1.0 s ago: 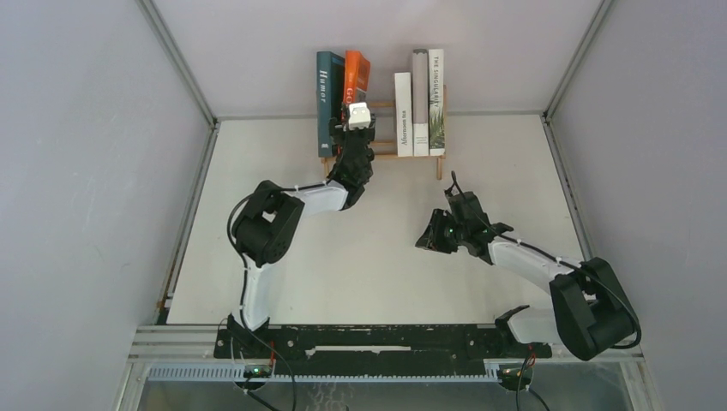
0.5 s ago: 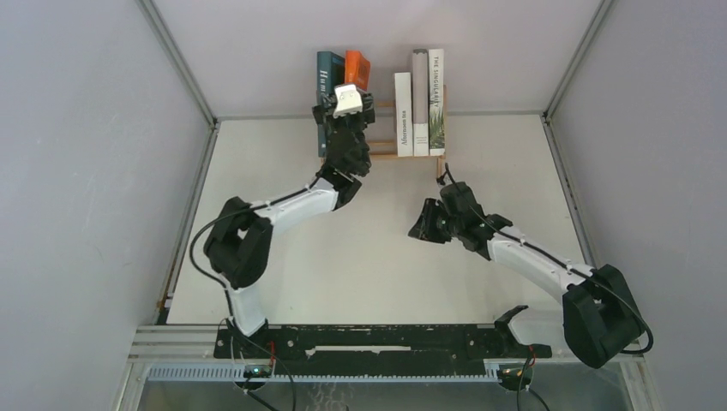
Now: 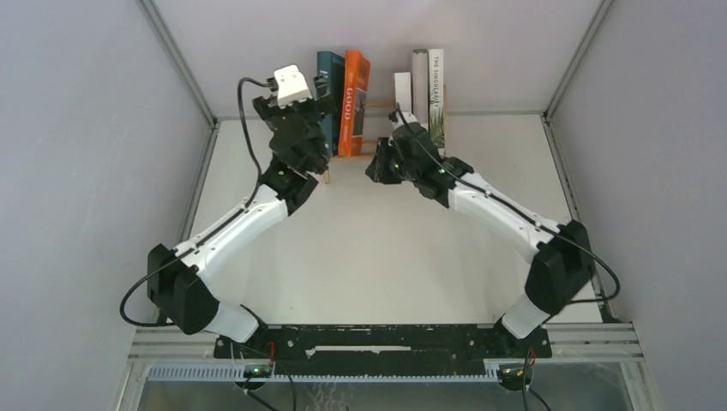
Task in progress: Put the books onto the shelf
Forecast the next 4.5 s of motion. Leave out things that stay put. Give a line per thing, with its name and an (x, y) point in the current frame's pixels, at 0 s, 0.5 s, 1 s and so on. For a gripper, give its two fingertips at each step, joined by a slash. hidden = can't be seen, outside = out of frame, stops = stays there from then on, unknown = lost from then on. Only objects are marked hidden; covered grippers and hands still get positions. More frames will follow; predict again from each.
robot's left gripper: (274, 94)/(312, 80) (250, 112)/(282, 97) (267, 134)/(293, 117) (270, 138)/(291, 119) (291, 143)/(309, 125) (300, 135)/(317, 118) (295, 139)/(313, 121) (282, 138)/(301, 119) (279, 149)/(304, 133) (296, 187)/(328, 176)
robot's right gripper: (368, 172)/(374, 172) (358, 137)/(358, 137) (366, 119)/(366, 119) (362, 123)/(362, 123) (356, 119)/(356, 119) (351, 122)/(351, 122) (357, 133)/(357, 133) (368, 121)/(370, 121) (373, 132)/(379, 131) (430, 180)/(440, 180)

